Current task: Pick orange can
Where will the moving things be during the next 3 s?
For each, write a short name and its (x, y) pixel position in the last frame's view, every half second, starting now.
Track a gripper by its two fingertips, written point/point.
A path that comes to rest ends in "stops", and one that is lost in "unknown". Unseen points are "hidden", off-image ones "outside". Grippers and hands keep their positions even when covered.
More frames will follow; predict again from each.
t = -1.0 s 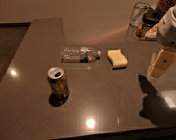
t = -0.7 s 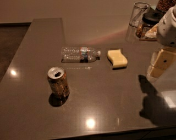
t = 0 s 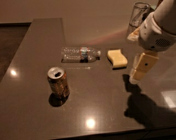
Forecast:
orange can: (59, 83) (59, 83) (59, 83) (59, 83) (59, 83) (58, 81) (57, 78)
robot gripper: (133, 82)/(128, 38) (109, 90)/(103, 47) (89, 96)/(83, 54) (73, 99)/(67, 58) (60, 100)/(56, 63) (52, 95)/(49, 68) (50, 84)/(50, 68)

